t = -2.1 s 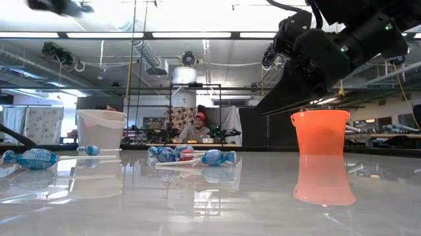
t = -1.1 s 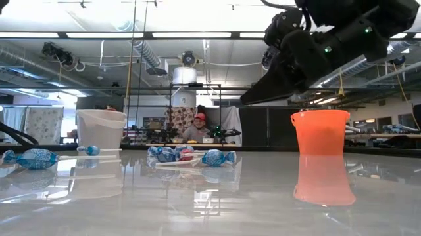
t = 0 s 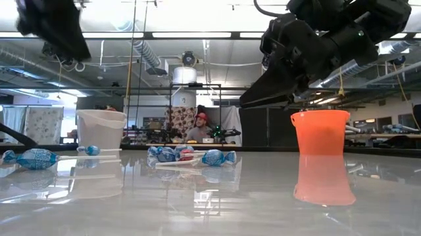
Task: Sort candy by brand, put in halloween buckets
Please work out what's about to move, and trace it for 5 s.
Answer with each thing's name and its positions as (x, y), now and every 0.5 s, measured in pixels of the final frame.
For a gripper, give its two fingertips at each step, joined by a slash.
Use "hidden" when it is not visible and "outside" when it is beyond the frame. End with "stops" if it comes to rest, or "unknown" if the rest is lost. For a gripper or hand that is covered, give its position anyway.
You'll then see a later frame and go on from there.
blue wrapped lollipop: (94, 151) (94, 151) (94, 151) (94, 151) (104, 148) (128, 154) (129, 154) (129, 154) (129, 156) (112, 123) hidden
robot's left gripper: (84, 62)/(90, 59) (93, 122)/(105, 123) (93, 145)/(107, 145) (92, 159)/(101, 159) (105, 144)/(108, 144) (115, 74)/(117, 66) (95, 65)/(95, 58) (130, 139)/(128, 147) (125, 161)/(122, 168) (110, 144)/(109, 145) (70, 52)/(68, 49)
robot's right gripper: (242, 101)/(242, 105) (244, 107)/(245, 112) (246, 109)/(246, 113) (246, 110)/(246, 114) (247, 112)/(247, 115) (255, 123)/(255, 125) (254, 122)/(254, 125) (254, 122)/(254, 125) (256, 122)/(256, 125) (256, 121)/(255, 124) (252, 116)/(251, 119)

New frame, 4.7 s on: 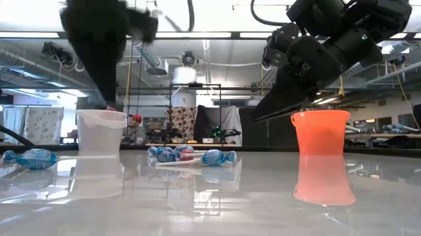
blue wrapped lollipop: (41, 159) (41, 159) (41, 159) (41, 159) (41, 159) (41, 159) (41, 159) (41, 159) (44, 159) (65, 115) (75, 64)
robot's left gripper: (110, 105)/(111, 105) outside outside outside outside outside (55, 32)/(61, 18) (45, 122)/(48, 124) (24, 164)/(18, 176) (26, 167)/(25, 169) (73, 62)/(73, 62)
robot's right gripper: (253, 117)/(252, 120) (252, 116)/(252, 119) (253, 112)/(253, 117) (256, 111)/(255, 116) (255, 109)/(254, 114) (258, 93)/(254, 100) (257, 91)/(253, 98) (257, 91)/(253, 98) (248, 93)/(245, 98) stops

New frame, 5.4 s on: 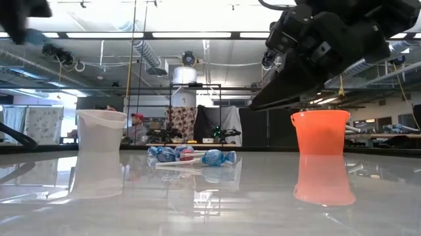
robot's left gripper: (17, 43)/(16, 42) outside outside outside outside outside (42, 41)/(48, 30) (138, 94)/(144, 91) (183, 125)/(188, 125) (191, 153)/(198, 152) (193, 157)/(197, 157)
robot's right gripper: (255, 104)/(252, 108) (240, 87)/(239, 92) (226, 74)/(226, 76) (223, 65)/(223, 68) (223, 58)/(222, 63) (228, 52)/(224, 59) (234, 60)/(230, 67) (245, 89)/(244, 93) (273, 120)/(273, 123) (274, 120)/(274, 122) (269, 123)/(269, 124)

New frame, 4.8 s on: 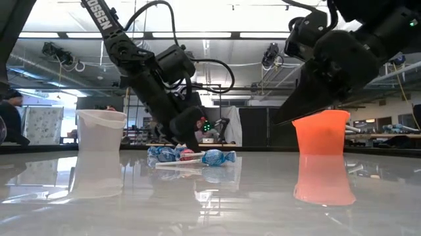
blue wrapped lollipop: (187, 149) (188, 149) (168, 119) hidden hidden hidden hidden hidden hidden hidden hidden
robot's left gripper: (190, 158)/(196, 159) (193, 152)/(196, 152) (173, 120)/(175, 118) (70, 34)/(68, 25) outside outside outside outside (131, 81)/(138, 72) (166, 126)/(177, 125) (157, 154)/(169, 158)
robot's right gripper: (274, 122)/(273, 123) (268, 123)/(269, 125) (270, 123)/(270, 124) (259, 111)/(260, 113) (259, 111)/(260, 114) (254, 113)/(255, 116) (256, 118)/(257, 120) (256, 118)/(257, 121) (258, 119)/(258, 122) (263, 125)/(263, 127) (275, 137)/(274, 139)

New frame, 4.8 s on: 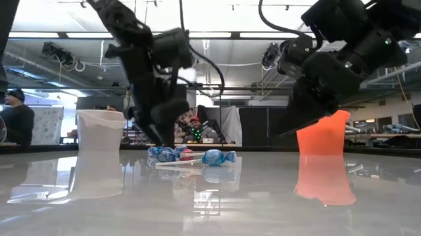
blue wrapped lollipop: (164, 151) (171, 139) (177, 127) (138, 76) hidden hidden hidden hidden hidden hidden hidden
robot's left gripper: (160, 146)/(172, 149) (161, 159)/(168, 161) (167, 143)/(169, 143) (160, 80)/(161, 80) outside outside (32, 1)/outside (127, 81)/(129, 81) (151, 115)/(159, 115) (150, 144)/(164, 140) (146, 153)/(160, 150)
robot's right gripper: (271, 134)/(271, 136) (272, 135)/(272, 137) (275, 137)/(275, 139) (278, 137)/(277, 138) (275, 133)/(275, 135) (272, 125)/(271, 128) (270, 122)/(269, 125) (270, 123)/(270, 125) (272, 123)/(271, 126) (280, 121)/(278, 125) (280, 118)/(277, 122)

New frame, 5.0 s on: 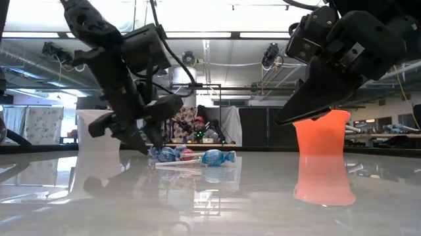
blue wrapped lollipop: (154, 151) (155, 151) (156, 151) (152, 130) (90, 55) hidden hidden hidden hidden hidden hidden
robot's left gripper: (146, 153)/(160, 150) (151, 155)/(165, 153) (154, 159)/(160, 160) (157, 149)/(157, 149) (65, 68)/(65, 68) outside outside outside (68, 16)/(72, 6) (163, 95)/(169, 93) (175, 156)/(182, 157)

